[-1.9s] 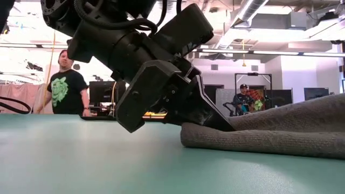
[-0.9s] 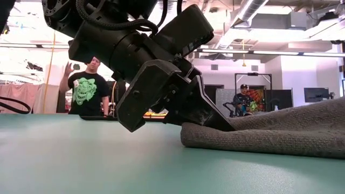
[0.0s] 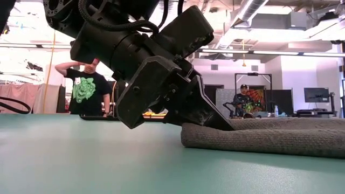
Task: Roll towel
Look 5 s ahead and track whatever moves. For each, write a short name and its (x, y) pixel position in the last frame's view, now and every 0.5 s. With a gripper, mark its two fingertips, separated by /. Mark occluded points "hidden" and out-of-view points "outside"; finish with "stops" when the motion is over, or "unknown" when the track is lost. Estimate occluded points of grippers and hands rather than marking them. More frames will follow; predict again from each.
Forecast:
grey towel: (271, 136) (272, 135) (272, 135) (272, 135) (268, 135) (262, 130) (261, 129) (261, 129) (263, 129) (266, 123) (270, 117)
left gripper: (234, 136)/(238, 134) (233, 136)/(237, 134) (233, 136)/(237, 134) (233, 136)/(237, 134) (232, 133)/(236, 130) (234, 85)/(237, 80) (200, 97)/(214, 80) (176, 122)/(205, 91) (190, 142)/(211, 111) (203, 130)/(214, 106) (216, 109)/(215, 96)

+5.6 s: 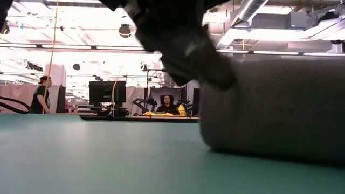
grey towel: (275, 109) (277, 108) (279, 108) (282, 116) (288, 118) (293, 117) (294, 117) (294, 129) (296, 136) stops
left gripper: (232, 85)/(217, 84) (235, 82)/(219, 84) (238, 79)/(221, 84) (240, 91)/(226, 97) (224, 85)/(230, 109) (223, 66)/(211, 84) (274, 54)/(257, 56) (303, 100)/(302, 97) (300, 131)/(303, 127) (296, 130)/(298, 126) (294, 130)/(296, 126)

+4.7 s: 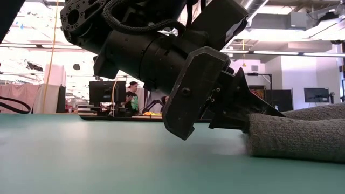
grey towel: (298, 135) (298, 135) (297, 133) (296, 129) (296, 128) (296, 128) (295, 128) (294, 127) (287, 128) (275, 129) (239, 128)
left gripper: (294, 130)/(296, 126) (294, 130)/(296, 126) (293, 114)/(295, 109) (290, 86)/(292, 81) (287, 79)/(290, 74) (285, 78)/(287, 73) (275, 87)/(277, 83) (255, 110)/(256, 107) (240, 120)/(241, 118) (227, 121)/(230, 119) (180, 117)/(183, 115)

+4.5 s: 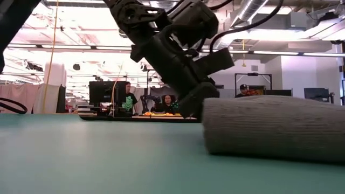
grey towel: (275, 129) (239, 128) (203, 126) (179, 125) (171, 125) (175, 126) (186, 124) (179, 124) (177, 124) (169, 127) (158, 127)
left gripper: (227, 121)/(230, 119) (180, 117)/(183, 115) (133, 114)/(137, 112) (123, 47)/(125, 44) (130, 58)/(132, 54) (125, 115)/(130, 110) (128, 129)/(135, 123) (117, 129)/(124, 124) (116, 129)/(123, 124) (117, 129)/(124, 124) (118, 118)/(124, 114)
right gripper: outside outside (232, 122)/(236, 125) (222, 121)/(226, 124) (214, 120)/(218, 123) (213, 120)/(218, 123) (211, 92)/(214, 95) (263, 71)/(308, 93) (240, 106)/(281, 141) (237, 117)/(261, 143) (237, 126)/(247, 143)

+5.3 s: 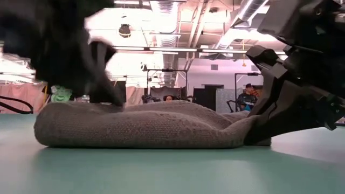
grey towel: (151, 126) (153, 122) (155, 117) (155, 113) (145, 115) (152, 113) (142, 114) (130, 116) (136, 114) (138, 116) (148, 113)
left gripper: (119, 107)/(124, 103) (146, 107)/(152, 103) (129, 113)/(138, 110) (110, 119)/(123, 116) (107, 120)/(120, 117) (110, 119)/(123, 116) (112, 119)/(124, 116) (117, 115)/(129, 112) (138, 89)/(145, 84) (146, 110)/(152, 107) (168, 122)/(172, 119)
right gripper: (240, 128)/(243, 142) (249, 111)/(256, 127) (249, 94)/(253, 106) (245, 81)/(246, 89) (221, 90)/(223, 99) (221, 81)/(219, 88) (205, 83)/(202, 90) (194, 88)/(190, 92) (198, 95)/(193, 98) (200, 97)/(195, 99) (202, 98)/(196, 100)

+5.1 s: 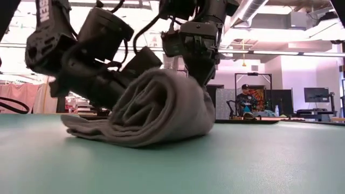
grey towel: (151, 112) (155, 106) (146, 105) (144, 106) (142, 107) (141, 112) (140, 119) (142, 123) (144, 125) (147, 128) (152, 129)
left gripper: (175, 124)/(179, 121) (177, 121)/(181, 119) (151, 108)/(156, 105) (146, 95)/(152, 92) (142, 82)/(148, 79) (136, 86)/(143, 83) (130, 101)/(137, 97) (130, 110)/(137, 103) (132, 116)/(140, 107) (130, 120)/(139, 110) (122, 120)/(133, 111)
right gripper: (202, 98)/(197, 100) (202, 114)/(197, 116) (203, 117)/(198, 120) (203, 117)/(198, 119) (202, 117)/(197, 119) (201, 116)/(196, 119) (200, 116)/(195, 119) (197, 96)/(195, 98) (194, 71)/(195, 72) (196, 69)/(200, 71) (208, 104)/(213, 106)

